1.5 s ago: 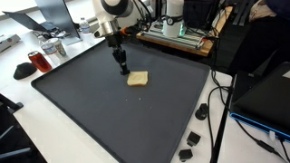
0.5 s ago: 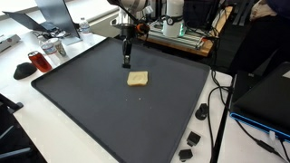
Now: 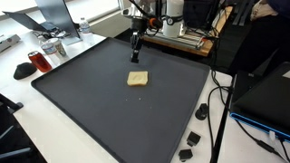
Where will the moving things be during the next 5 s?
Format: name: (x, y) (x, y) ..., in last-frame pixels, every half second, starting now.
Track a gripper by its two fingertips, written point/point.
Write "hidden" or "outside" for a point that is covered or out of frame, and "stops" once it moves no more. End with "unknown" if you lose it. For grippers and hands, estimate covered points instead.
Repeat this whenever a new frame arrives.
black stamp block: (135, 60) (137, 59) (139, 59) (143, 58) (146, 56) (143, 52) (140, 50) (137, 50) (137, 57) (142, 55) (147, 53)
gripper: (134, 57)/(135, 58) (138, 54)/(139, 54) (139, 56)/(141, 56) (142, 56)/(143, 57) (147, 54)/(147, 54) (144, 51)/(143, 50) (141, 48)/(140, 47) (137, 47)/(137, 47) (136, 53)/(137, 54) (132, 53)/(133, 54) (145, 49)/(148, 50)

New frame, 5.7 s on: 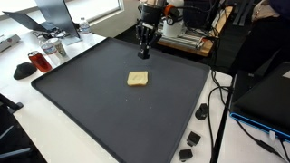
black stamp block: (144, 55) (144, 60) (144, 64) (146, 63) (144, 67) (140, 72) (138, 77) (141, 76) (143, 71) (142, 69) (140, 69)
gripper: (143, 51)/(146, 53) (144, 61)/(147, 62) (144, 62)/(147, 63) (146, 59)/(149, 62) (143, 63)/(146, 66) (139, 67)/(142, 70) (136, 74)/(139, 76) (139, 73)/(141, 74) (142, 67)/(143, 69) (140, 65)/(141, 67) (139, 65)/(140, 67)

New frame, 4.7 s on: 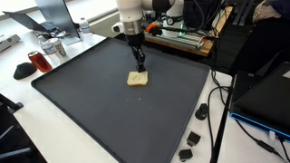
black stamp block: (141, 68) (140, 69) (140, 72) (141, 75) stops
gripper: (139, 65)/(141, 67) (139, 66)/(140, 68) (139, 68)/(140, 71) (139, 72)/(141, 74) stops

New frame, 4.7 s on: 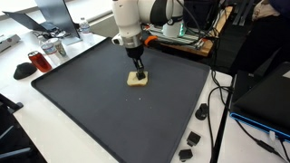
black stamp block: (141, 76) (141, 76) (141, 76) (140, 76) (140, 76) (140, 75) (140, 75) (141, 72) (143, 66) (141, 61) (141, 59)
gripper: (139, 72)/(141, 75) (139, 72)/(140, 75) (139, 72)/(140, 75) (139, 72)/(140, 75) (138, 72)/(140, 74) (139, 72)/(140, 75) (139, 72)/(140, 75) (140, 69)/(141, 71) (141, 62)/(142, 64) (140, 57)/(141, 59) (140, 55)/(140, 57)

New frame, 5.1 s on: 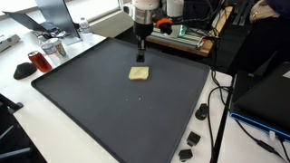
black stamp block: (140, 58) (141, 59) (142, 59) (142, 61) (142, 64) (141, 69) (140, 74) (136, 77) (127, 77) (119, 75) (122, 74)
gripper: (140, 54)/(140, 57) (140, 53)/(140, 56) (141, 54)/(141, 57) (142, 56)/(142, 60) (142, 59)/(141, 62) (142, 60)/(141, 64) (142, 64)/(141, 68) (141, 67)/(140, 70) (134, 69)/(133, 73) (125, 69)/(124, 73) (122, 69)/(121, 72)

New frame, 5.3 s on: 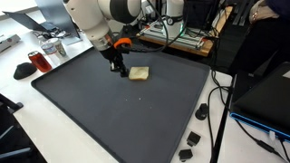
black stamp block: (124, 73) (125, 71) (125, 69) (124, 68) (122, 68) (122, 70) (122, 71) (124, 69) (126, 65) (130, 59) (137, 52)
gripper: (123, 69)/(123, 72) (125, 68)/(124, 70) (125, 65)/(124, 67) (123, 64)/(122, 66) (122, 64)/(122, 66) (121, 67)/(121, 68) (122, 68)/(121, 68) (125, 67)/(124, 67) (127, 63)/(126, 62) (131, 59)/(130, 58) (138, 51)/(137, 50)

